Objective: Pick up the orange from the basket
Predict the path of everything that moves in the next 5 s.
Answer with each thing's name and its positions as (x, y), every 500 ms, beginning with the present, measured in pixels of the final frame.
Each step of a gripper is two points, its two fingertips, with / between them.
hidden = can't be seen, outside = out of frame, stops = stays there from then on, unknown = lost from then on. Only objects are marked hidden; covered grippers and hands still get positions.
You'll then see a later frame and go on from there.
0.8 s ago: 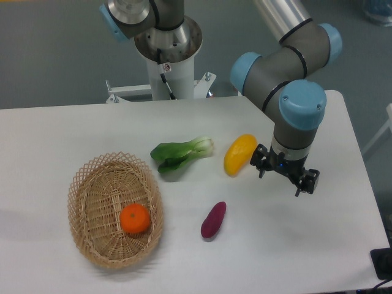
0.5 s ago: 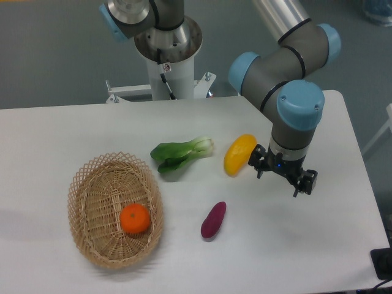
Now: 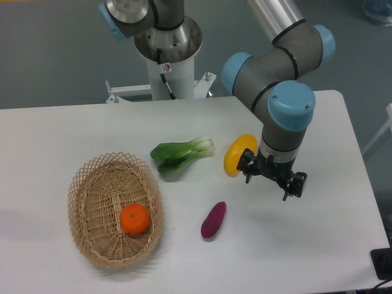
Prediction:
orange: (135, 219) (135, 219) (135, 219) (135, 219) (135, 219) (135, 219) (134, 219) (132, 220) (150, 222) (172, 224) (219, 212)
gripper: (284, 196)/(250, 180) (261, 200)/(224, 191) (208, 217)/(174, 204) (151, 223)/(122, 206) (151, 226)/(123, 208) (145, 226)/(118, 208) (146, 228)/(120, 211) (139, 230)/(124, 219) (140, 229)/(123, 218) (181, 233)/(163, 222) (232, 223)/(212, 213)

